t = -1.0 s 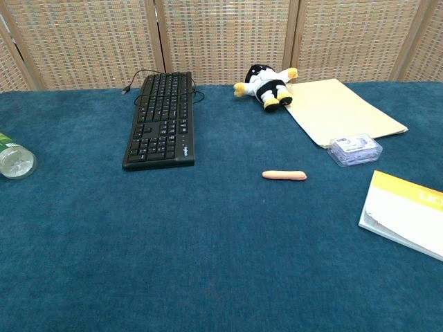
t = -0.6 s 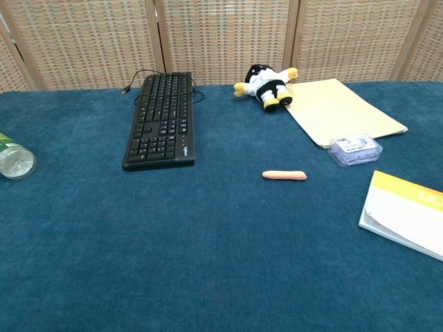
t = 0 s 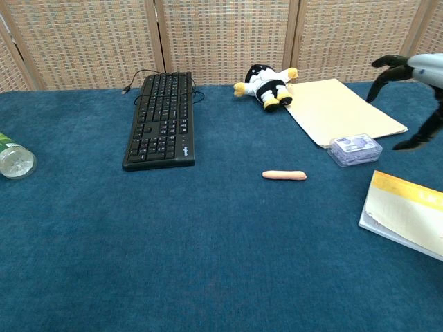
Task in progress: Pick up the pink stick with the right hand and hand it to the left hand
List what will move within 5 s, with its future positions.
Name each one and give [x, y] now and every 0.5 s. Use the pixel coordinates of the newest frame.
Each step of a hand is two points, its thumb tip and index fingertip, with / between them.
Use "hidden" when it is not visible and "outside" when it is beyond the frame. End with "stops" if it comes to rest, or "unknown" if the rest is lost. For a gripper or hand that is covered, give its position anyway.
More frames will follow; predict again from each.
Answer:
pink stick: [284, 175] [284, 175] [284, 175] [285, 176] [283, 175] [262, 161] [212, 141] [162, 140] [160, 155] [159, 151] [162, 147]
left robot hand: outside outside outside outside outside outside outside [45, 124]/[87, 40] [120, 149]/[145, 110] [134, 150]/[152, 124] [154, 159]/[170, 138]
right robot hand: [395, 148]/[369, 101] [311, 170]/[305, 154] [299, 178]/[294, 165] [294, 181]/[290, 170] [293, 178]/[289, 169] [272, 166]/[270, 156] [223, 149]/[224, 140] [175, 150]/[178, 140] [172, 164]/[176, 154] [171, 160]/[175, 151] [174, 156]/[178, 145]

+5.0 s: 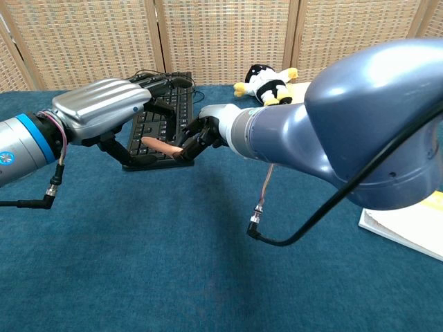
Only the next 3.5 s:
pink stick: [162, 147] [164, 148] [166, 148] [169, 145] [171, 139] [172, 135] [158, 123] [116, 98]
left robot hand: [154, 159]/[170, 138] [158, 157]/[171, 141] [164, 158]/[175, 142] [170, 153]/[178, 143] [172, 146]/[178, 140] [167, 139]/[173, 134] [142, 120]/[148, 114] [102, 91]/[109, 86]
right robot hand: [174, 156]/[178, 145] [176, 156]/[180, 146] [179, 155]/[182, 145] [181, 154]/[184, 144] [184, 153]/[187, 143] [192, 150]/[195, 140] [214, 145]/[214, 136] [248, 143]/[247, 134]

